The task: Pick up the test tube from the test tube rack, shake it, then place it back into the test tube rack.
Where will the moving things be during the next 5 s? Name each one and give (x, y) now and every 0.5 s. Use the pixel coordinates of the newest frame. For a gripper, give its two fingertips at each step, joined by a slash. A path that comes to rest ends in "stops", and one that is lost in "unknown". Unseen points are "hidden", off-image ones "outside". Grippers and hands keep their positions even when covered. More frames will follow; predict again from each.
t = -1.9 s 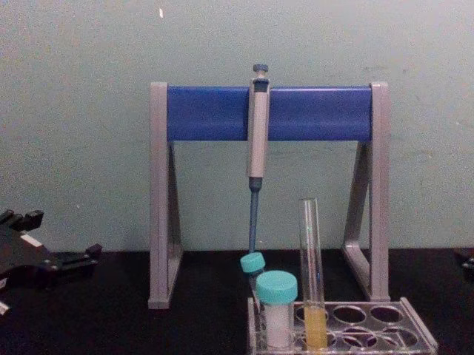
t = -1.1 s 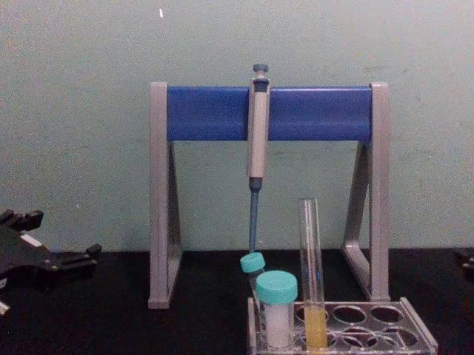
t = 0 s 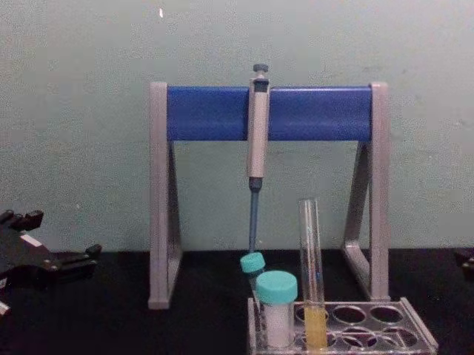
robot's right gripper: (461, 254)/outside (462, 255)/outside (471, 272)/outside (431, 285)/outside (351, 267)/(402, 245) (303, 257)/(351, 237) (288, 260)/(335, 242) (282, 257)/(328, 240) (278, 256)/(325, 239) (283, 253)/(320, 240) (297, 248)/(310, 244)

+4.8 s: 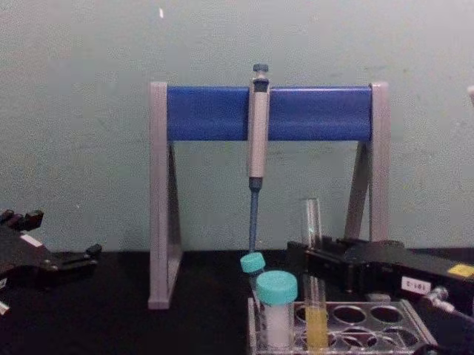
glass test tube with yellow liquid: (316, 294) (320, 294) (318, 290) (314, 282) (318, 247) (327, 195) (336, 178) (354, 175) (359, 197) (365, 197) (371, 182)
robot's right gripper: (292, 250)/(313, 242) (299, 248)/(310, 244) (296, 246)/(308, 241) (285, 241)/(296, 234) (289, 203)/(301, 196) (302, 146)/(314, 140) (315, 134)/(328, 129) (336, 132)/(349, 128) (356, 151)/(369, 146) (316, 136)/(329, 132) (335, 124)/(348, 120)

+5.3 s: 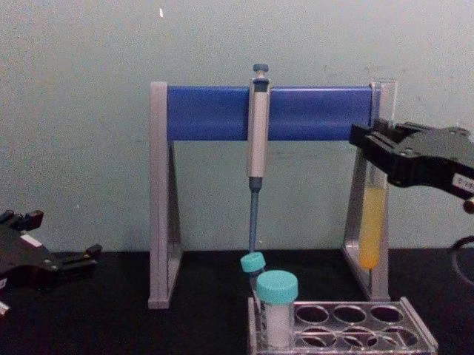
glass test tube with yellow liquid: (376, 174) (367, 200) (352, 175) (358, 178) (369, 191) (381, 204) (379, 193) (373, 175) (368, 162) (366, 163) (360, 171)
robot's right gripper: (358, 131)/(371, 126) (350, 157)/(363, 150) (325, 126)/(338, 122) (347, 115)/(360, 112) (360, 119)/(373, 116) (363, 152)/(376, 146) (332, 125)/(345, 121) (350, 114)/(363, 111) (352, 116)/(366, 113) (350, 117)/(364, 114) (343, 124)/(357, 120)

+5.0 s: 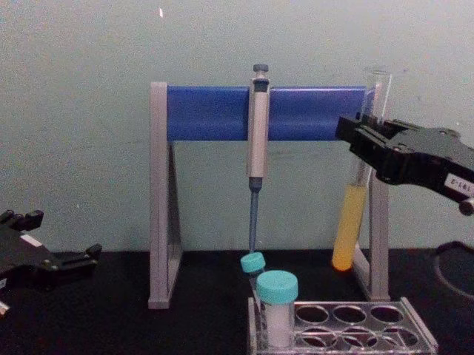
glass test tube with yellow liquid: (360, 171) (348, 198) (336, 226) (332, 246) (328, 267) (323, 278) (321, 285) (319, 292) (314, 294) stops
robot's right gripper: (343, 124)/(357, 120) (321, 146)/(333, 141) (312, 174)/(324, 168) (307, 193)/(319, 186) (304, 220)/(316, 213) (299, 240)/(311, 234) (298, 252)/(309, 245) (298, 252)/(310, 246) (286, 258)/(316, 241) (278, 264)/(326, 237) (287, 215)/(336, 190)

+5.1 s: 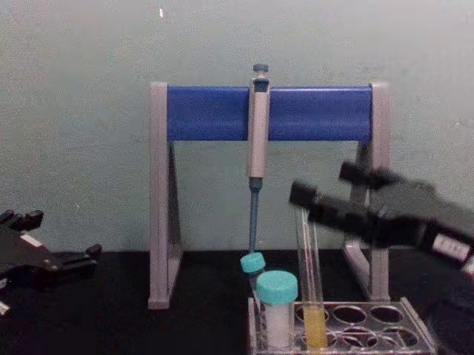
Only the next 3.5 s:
robot's right gripper: (296, 188)/(346, 165) (396, 155)/(461, 144) (431, 263)/outside (432, 309)/outside stops

